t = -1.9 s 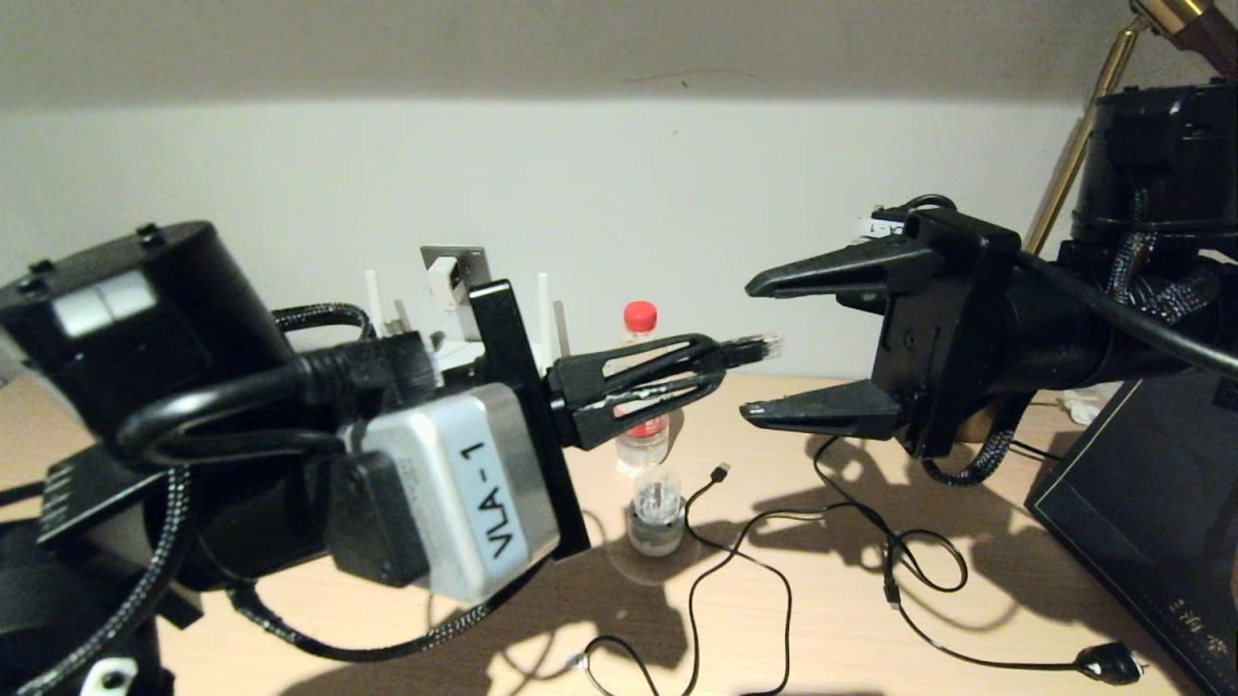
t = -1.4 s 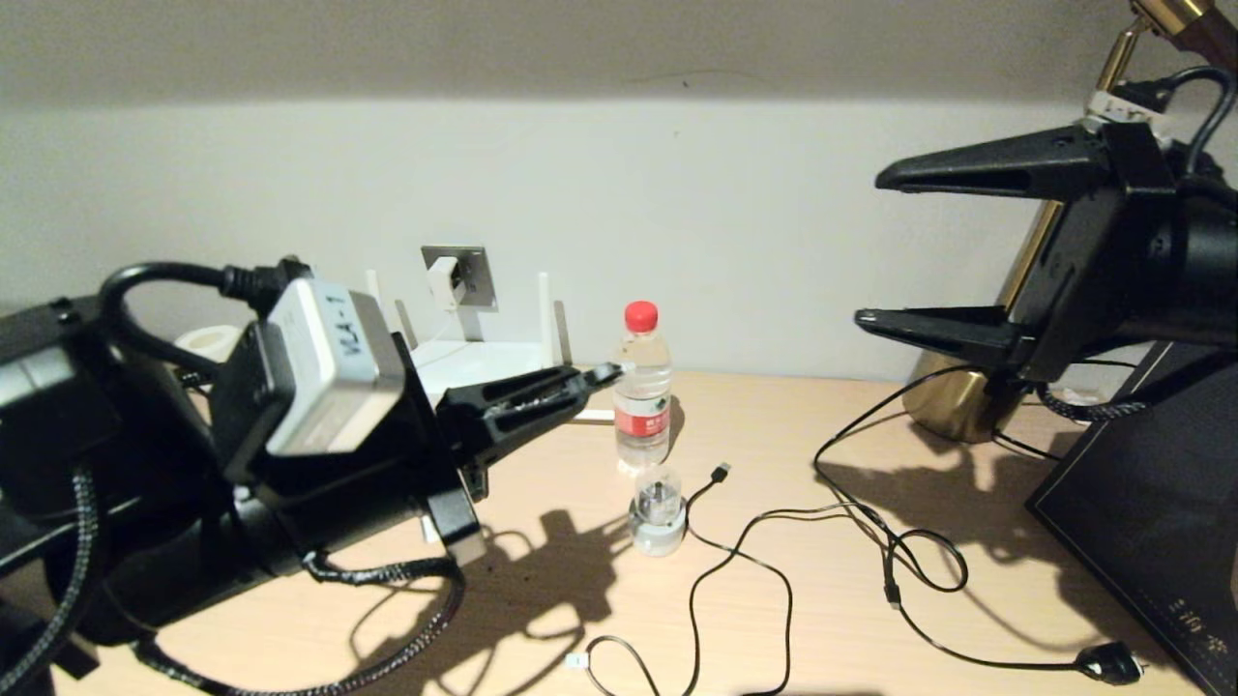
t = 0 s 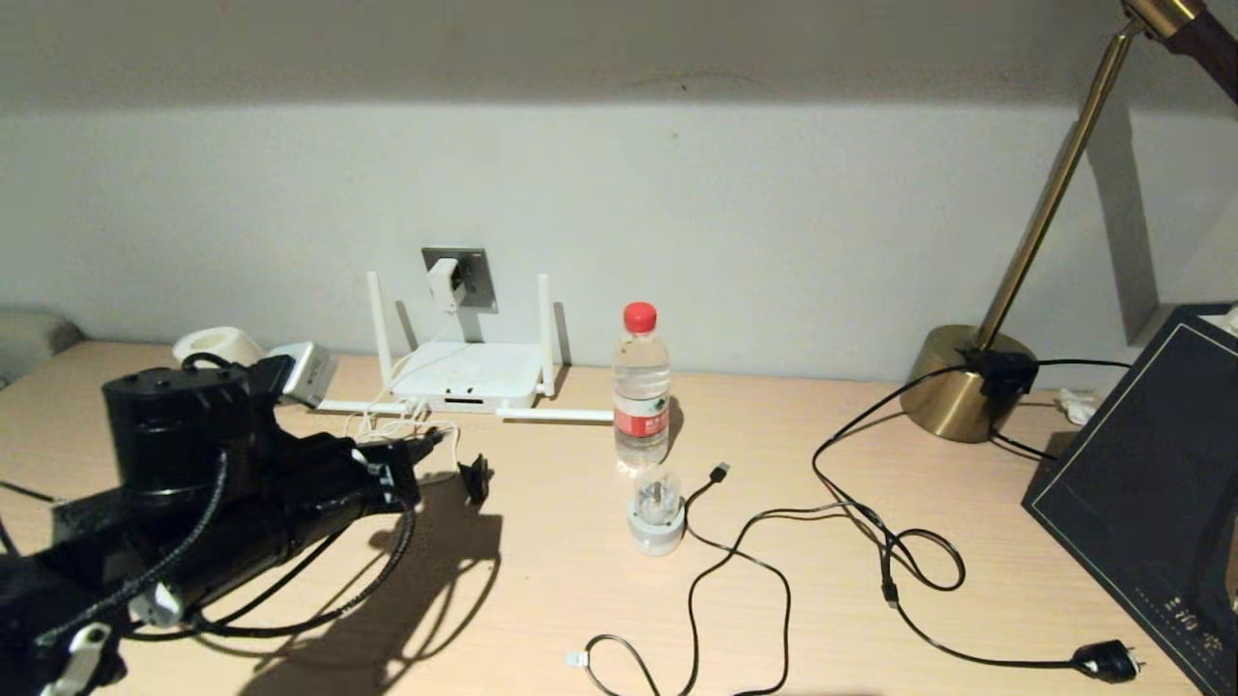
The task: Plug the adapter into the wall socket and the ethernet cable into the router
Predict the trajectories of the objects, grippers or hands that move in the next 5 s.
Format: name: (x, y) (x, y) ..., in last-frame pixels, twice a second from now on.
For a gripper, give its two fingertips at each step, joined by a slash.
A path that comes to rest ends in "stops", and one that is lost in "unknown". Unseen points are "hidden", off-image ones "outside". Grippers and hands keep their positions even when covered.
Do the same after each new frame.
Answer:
black ethernet cable: (193, 537) (179, 540) (171, 544) (167, 548) (164, 551) (170, 547) (199, 522) (216, 504) stops
robot's left gripper: (421, 442)/(425, 442) (439, 458)/(443, 458) (458, 463)/(462, 463) (451, 477)/(455, 476) (463, 475)/(466, 475) (469, 476)/(472, 476) (447, 431)/(451, 431) stops

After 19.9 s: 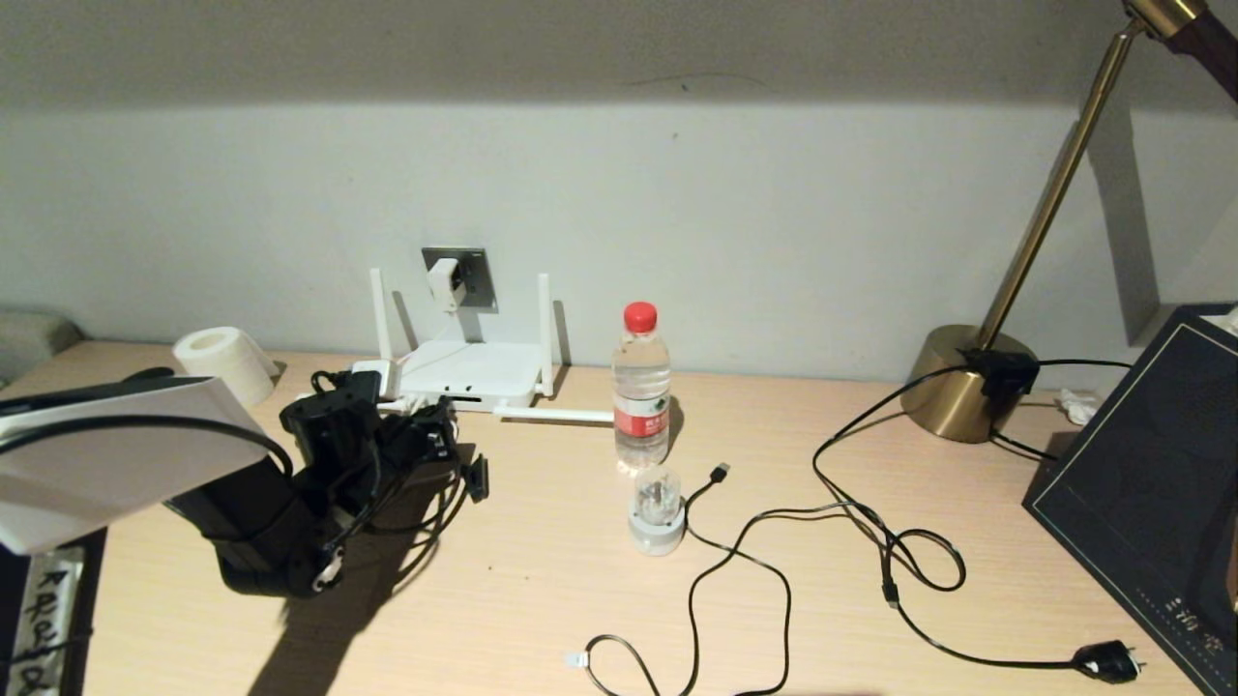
robot's left gripper: (445, 408)/(448, 409) (449, 412)/(452, 413) (449, 416)/(452, 416) (450, 418)/(453, 418) (451, 413)/(454, 414) (452, 413)/(455, 413) (444, 411)/(464, 412) (425, 416)/(475, 419) (418, 426)/(481, 434) (404, 408)/(469, 417) (396, 363)/(398, 363)

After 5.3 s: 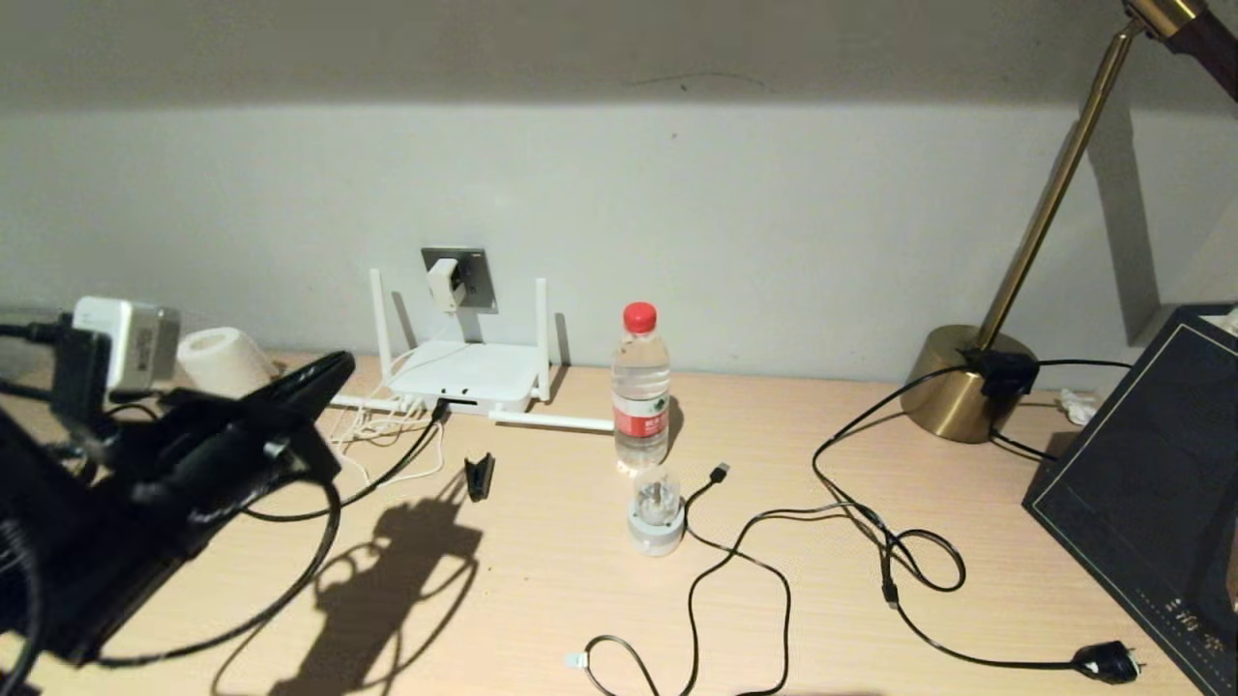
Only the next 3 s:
robot's left gripper: (352, 368)/(355, 368) outside outside outside outside outside outside

